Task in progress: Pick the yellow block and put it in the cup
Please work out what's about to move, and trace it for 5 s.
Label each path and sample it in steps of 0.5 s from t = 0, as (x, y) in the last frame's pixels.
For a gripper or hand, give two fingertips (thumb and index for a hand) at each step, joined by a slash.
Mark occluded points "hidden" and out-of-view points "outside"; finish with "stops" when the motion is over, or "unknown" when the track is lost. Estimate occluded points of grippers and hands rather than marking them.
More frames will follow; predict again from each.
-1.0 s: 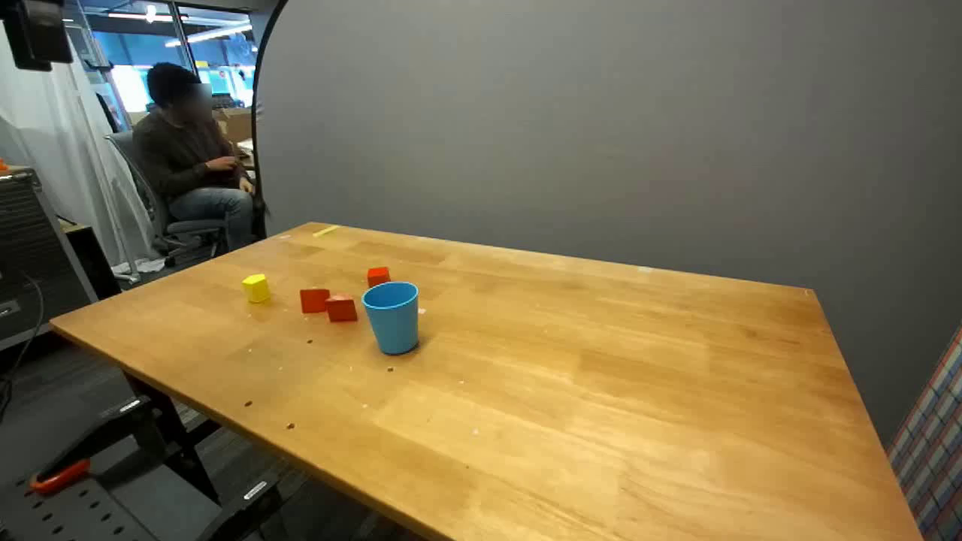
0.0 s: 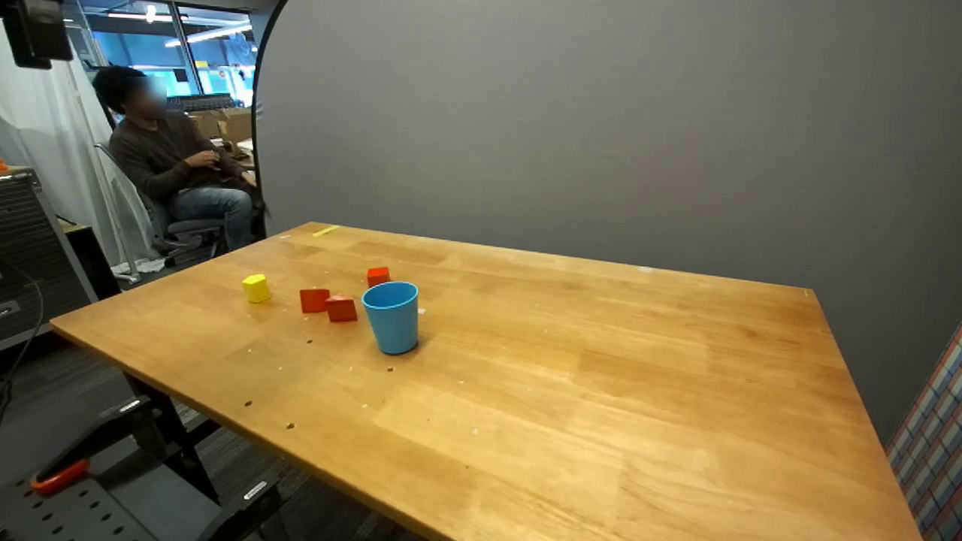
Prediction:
yellow block: (257, 289) (257, 289) (257, 289) (257, 289) (257, 289) (257, 289) (257, 289) (261, 270) (270, 242) (305, 214) (349, 223)
hand on the left: (213, 156)/(219, 156) (209, 153)/(215, 153) (207, 153)/(213, 153) (211, 158)/(217, 158) (218, 167)/(224, 168) (223, 174)/(229, 176) (227, 179)/(233, 182) (233, 182)/(238, 185) (239, 183)/(243, 188) (246, 183)/(250, 188) (248, 183)/(253, 189)
gripper: (59, 57)/(41, 68) (145, 132)/(118, 140) (204, 201)/(171, 204) (251, 247)/(218, 243) (265, 275)/(234, 266) (282, 277)/(252, 272) (272, 289)/(247, 285) (277, 286)/(264, 284) (277, 241)/(270, 239) (313, 211)/(313, 208) (358, 219)/(360, 215)

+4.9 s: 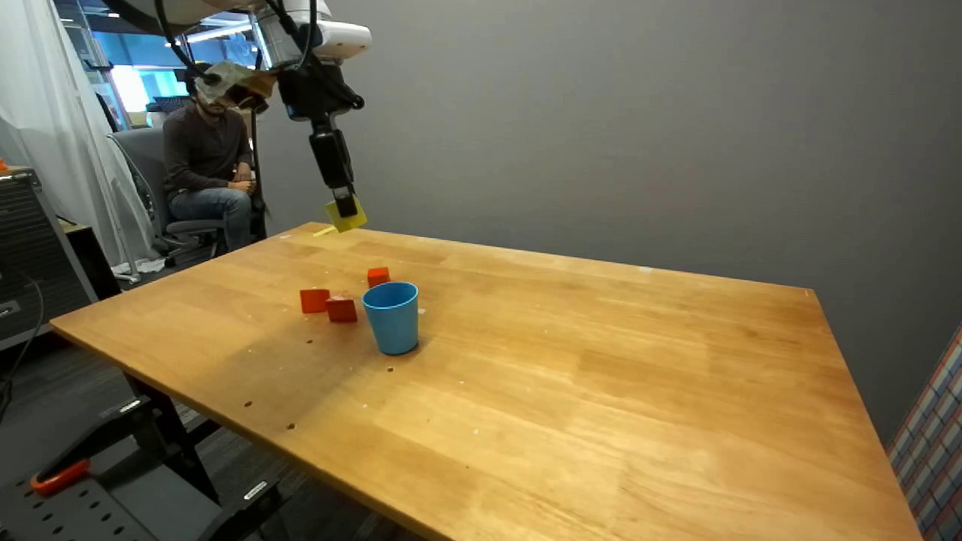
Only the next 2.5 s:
yellow block: (346, 213) (359, 249) (370, 275) hidden hidden hidden
gripper: (350, 215)/(352, 211) (369, 250)/(372, 245) (375, 279)/(377, 274) (385, 278)/(387, 272) (351, 229)/(347, 225) (259, 163)/(243, 171)

